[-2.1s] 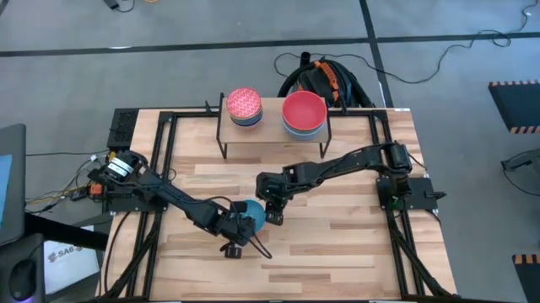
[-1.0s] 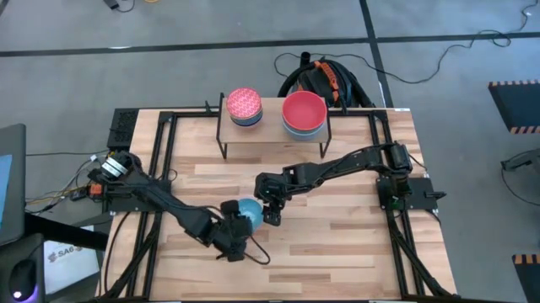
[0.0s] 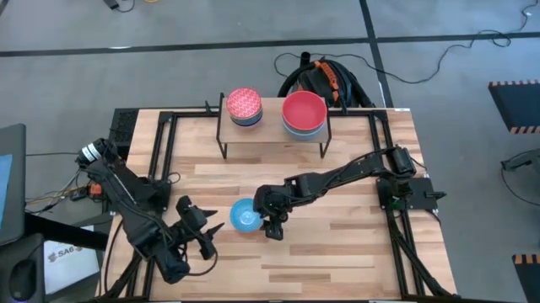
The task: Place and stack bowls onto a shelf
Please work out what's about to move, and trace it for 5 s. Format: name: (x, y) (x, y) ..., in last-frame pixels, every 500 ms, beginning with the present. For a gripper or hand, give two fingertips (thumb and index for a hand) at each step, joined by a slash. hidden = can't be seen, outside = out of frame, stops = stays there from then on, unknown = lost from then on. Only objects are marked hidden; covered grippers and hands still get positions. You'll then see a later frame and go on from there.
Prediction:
blue bowl: (246, 215) (246, 215) (246, 215) (246, 215) (246, 215) (247, 214) (249, 214) (254, 213) (257, 211) (254, 193) (250, 157)
robot's left gripper: (220, 214)/(225, 225) (208, 208)/(213, 216) (191, 204)/(197, 210) (185, 201)/(191, 207) (197, 199)/(203, 205) (206, 187)/(212, 192) (204, 181)/(211, 185) (205, 183)/(212, 188) (205, 185)/(211, 189) (202, 184)/(208, 189) (200, 173)/(206, 178)
robot's right gripper: (260, 231)/(261, 219) (256, 232)/(256, 220) (253, 231)/(253, 220) (241, 229)/(239, 215) (245, 200)/(244, 186) (252, 193)/(258, 185) (254, 207)/(259, 198) (258, 206)/(260, 202) (261, 204)/(262, 203) (258, 194)/(259, 193) (248, 184)/(249, 182)

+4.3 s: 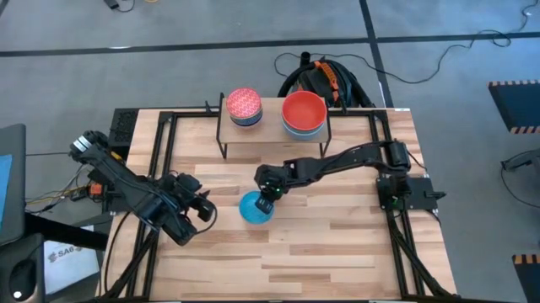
blue bowl: (256, 207) (252, 171) (248, 136) (245, 105) (246, 98) (246, 102) stops
robot's left gripper: (203, 186)/(210, 191) (201, 178)/(207, 183) (200, 165)/(207, 169) (205, 160)/(211, 162) (211, 161)/(217, 163) (214, 162)/(220, 163) (214, 161)/(221, 163) (214, 164)/(221, 166) (221, 161)/(227, 165) (225, 158)/(231, 164) (225, 164)/(226, 165)
robot's right gripper: (260, 198)/(261, 197) (254, 190)/(255, 189) (243, 160)/(244, 159) (249, 85)/(250, 84) (252, 86)/(253, 85) (251, 90)/(252, 88) (248, 94)/(251, 88) (249, 89)/(253, 80) (252, 91)/(254, 83) (243, 152)/(242, 146) (244, 176)/(243, 174)

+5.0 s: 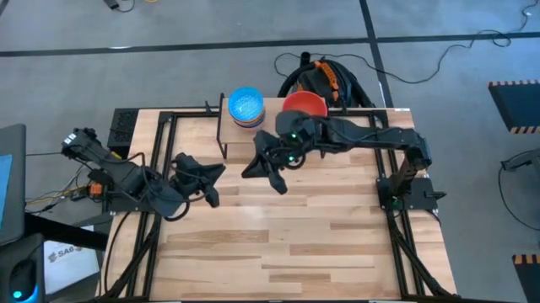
robot's left gripper: (225, 164)/(226, 165) (238, 175)/(238, 175) (253, 160)/(253, 160) (261, 155)/(261, 155) (263, 162)/(263, 162) (242, 169)/(242, 169) (225, 162)/(225, 162) (219, 168)/(219, 168) (213, 171)/(213, 171) (209, 174)/(209, 174) (212, 183)/(212, 183)
robot's right gripper: (244, 176)/(243, 174) (269, 158)/(269, 157) (308, 142)/(308, 142) (330, 143)/(330, 142) (334, 161)/(334, 161) (345, 171)/(345, 171) (349, 175)/(349, 175) (345, 179)/(345, 179) (340, 180)/(340, 180) stops

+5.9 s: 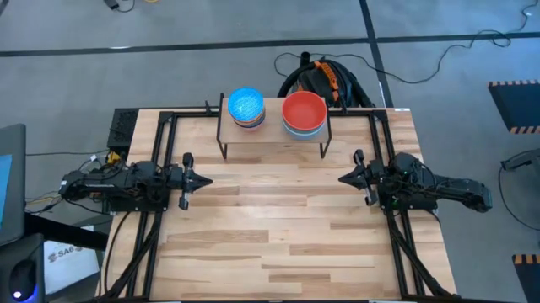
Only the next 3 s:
human hand: outside outside outside (4, 287)/(19, 277) (7, 276)/(27, 268) (8, 271)/(26, 263) (10, 269)/(26, 261)

